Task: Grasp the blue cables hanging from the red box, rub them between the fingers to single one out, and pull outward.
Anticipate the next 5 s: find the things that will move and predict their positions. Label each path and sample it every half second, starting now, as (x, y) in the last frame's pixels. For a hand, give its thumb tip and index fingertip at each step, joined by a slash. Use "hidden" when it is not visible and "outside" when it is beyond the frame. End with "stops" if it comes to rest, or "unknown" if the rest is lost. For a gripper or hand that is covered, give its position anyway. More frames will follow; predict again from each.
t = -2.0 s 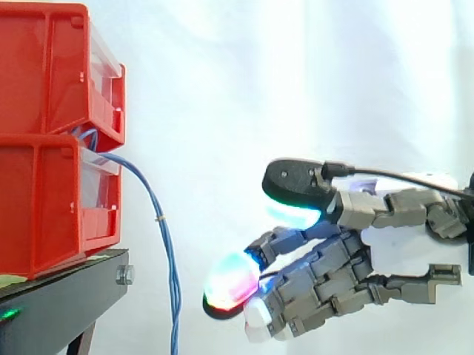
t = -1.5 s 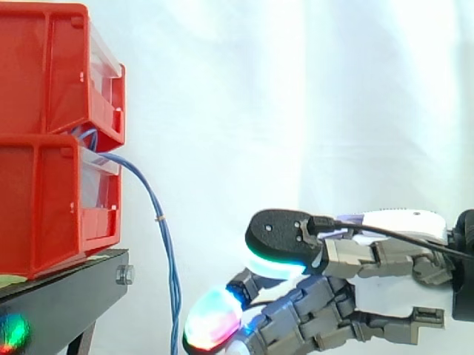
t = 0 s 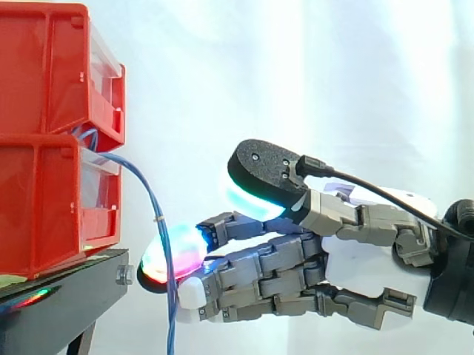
blue cable: (164, 230) (164, 230) (164, 230) (164, 230) (156, 232) (158, 232) (169, 227) (181, 225) (192, 224) (213, 210) (206, 183)
blue cable: (165, 231) (165, 231) (166, 231) (166, 231) (157, 234) (160, 233) (171, 229) (183, 228) (195, 227) (216, 213) (208, 185)
blue cable with yellow tag: (162, 230) (162, 230) (163, 230) (163, 230) (154, 232) (157, 232) (168, 227) (179, 226) (190, 226) (211, 211) (204, 184)
five-fingered robot hand: (227, 186)/(148, 266) (231, 182)/(156, 262) (216, 152)/(139, 229) (218, 173)/(143, 257) (195, 231)/(117, 315) (182, 235)/(100, 320) (184, 210)/(104, 301) (193, 197)/(127, 291) (203, 187)/(154, 284) (209, 156)/(172, 248) (192, 108)/(156, 201)

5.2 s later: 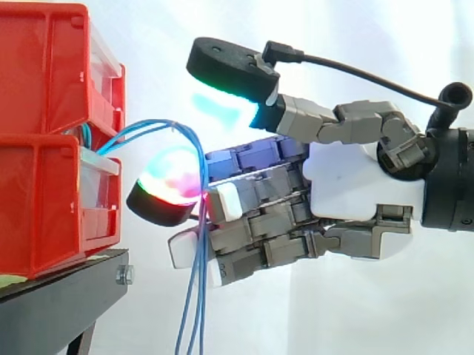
blue cable: (203, 172) (204, 171) (204, 170) (212, 177) (214, 172) (217, 163) (220, 161) (220, 161) (219, 161) (221, 166) (224, 176)
blue cable: (205, 174) (205, 173) (205, 172) (213, 179) (216, 174) (218, 165) (221, 164) (221, 165) (221, 165) (223, 171) (226, 179)
blue cable with yellow tag: (201, 173) (202, 172) (203, 172) (210, 178) (213, 173) (216, 164) (218, 163) (218, 164) (218, 165) (219, 170) (222, 178)
five-fingered robot hand: (186, 89)/(150, 182) (186, 96)/(150, 182) (186, 103)/(151, 182) (190, 127)/(160, 193) (191, 128)/(166, 187) (192, 114)/(170, 168) (193, 115)/(172, 159) (195, 122)/(171, 155) (197, 128)/(171, 151) (199, 133)/(173, 158) (200, 137)/(177, 173)

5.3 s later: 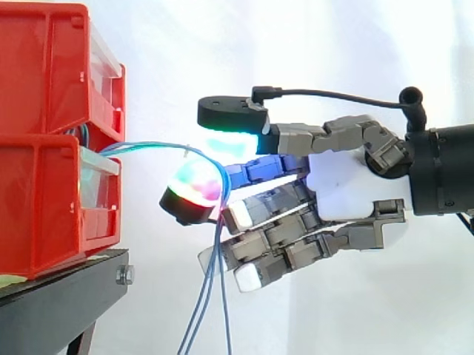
blue cable: (226, 181) (221, 170) (226, 174) (231, 170) (239, 154) (247, 129) (256, 104) (258, 100) (258, 105) (256, 104) (256, 108)
blue cable: (227, 183) (223, 172) (227, 175) (233, 172) (241, 159) (250, 141) (259, 124) (263, 120) (262, 126) (260, 134) (260, 128)
blue cable with yellow tag: (224, 183) (220, 172) (224, 175) (230, 171) (238, 159) (247, 142) (257, 124) (236, 156) (224, 178) (219, 185) (224, 176)
five-fingered robot hand: (201, 139)/(179, 182) (201, 109)/(176, 173) (201, 128)/(181, 175) (203, 128)/(187, 170) (210, 108)/(198, 154) (224, 94)/(212, 130) (238, 79)/(227, 105) (233, 67)/(225, 108) (233, 84)/(226, 117) (247, 108)/(224, 122) (230, 66)/(224, 120)

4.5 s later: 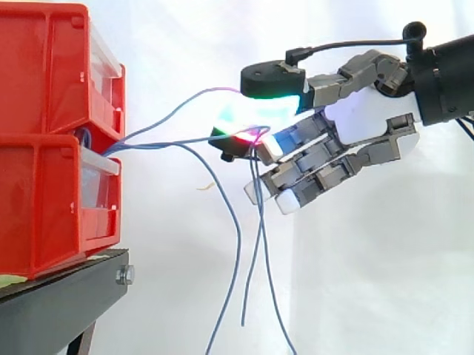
blue cable: (256, 104) (256, 108) (261, 113) (265, 114) (265, 112) (266, 116) (262, 153) (267, 177) (254, 112) (260, 135) (264, 128)
blue cable: (260, 134) (260, 128) (264, 127) (267, 126) (268, 124) (270, 128) (270, 159) (292, 192) (164, 235) (178, 234) (178, 234)
blue cable with yellow tag: (219, 185) (224, 176) (224, 176) (223, 176) (224, 175) (223, 177) (211, 196) (205, 204) (164, 235) (176, 234) (175, 234)
five-fingered robot hand: (247, 108)/(224, 122) (230, 66)/(224, 120) (231, 87)/(227, 123) (232, 78)/(230, 123) (232, 80)/(230, 120) (233, 88)/(232, 125) (245, 132)/(238, 168) (253, 161)/(244, 195) (300, 89)/(293, 117) (296, 121)/(290, 149) (291, 114)/(281, 146)

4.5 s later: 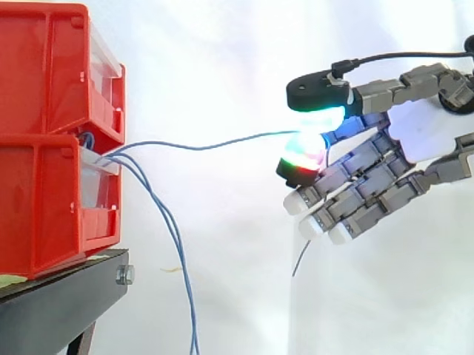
blue cable: (260, 135) (264, 128) (269, 121) (269, 124) stops
five-fingered robot hand: (296, 121)/(290, 149) (291, 114)/(281, 146) (285, 106)/(272, 143) (285, 111)/(272, 147) stops

